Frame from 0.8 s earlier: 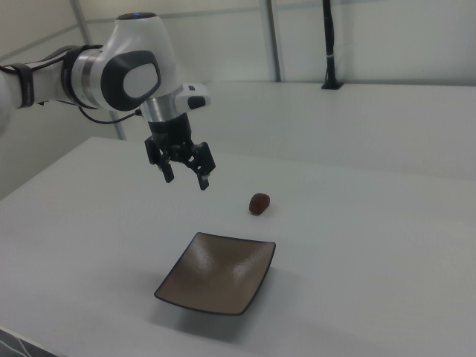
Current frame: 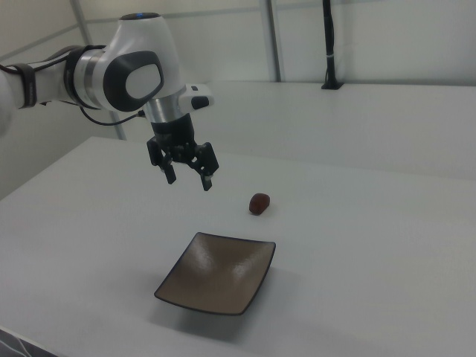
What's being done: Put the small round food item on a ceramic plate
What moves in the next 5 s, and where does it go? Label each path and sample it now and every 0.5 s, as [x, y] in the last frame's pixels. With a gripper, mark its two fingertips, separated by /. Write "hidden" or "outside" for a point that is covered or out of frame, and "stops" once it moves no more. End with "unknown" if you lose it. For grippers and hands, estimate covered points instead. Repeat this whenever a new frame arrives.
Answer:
small reddish-brown food item: [260, 204] [260, 204] [260, 204] [260, 204] [260, 204] [258, 203] [256, 201] [245, 188] [234, 177] [220, 210] [211, 242]
gripper: [208, 188]/[175, 182] [206, 185]/[174, 179] [224, 172]/[194, 163] [252, 164]/[225, 154] [265, 187]/[240, 178] [271, 201]/[246, 194] [264, 202]/[258, 201] [268, 183]/[264, 182] [241, 178]/[235, 177] [222, 206]/[215, 205] [218, 243]/[210, 243]

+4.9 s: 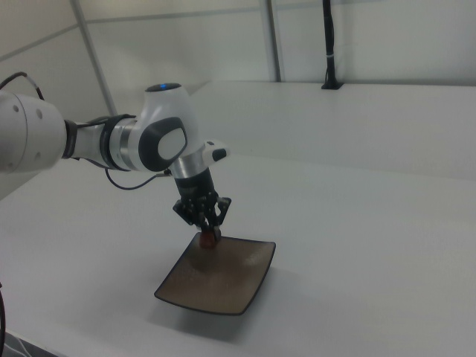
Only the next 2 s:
small reddish-brown food item: [210, 237] [215, 262] [218, 274] stops
gripper: [217, 236]/[210, 236] [226, 255]/[205, 255] [236, 238]/[201, 239] [215, 192]/[181, 185] [184, 175]/[153, 166]

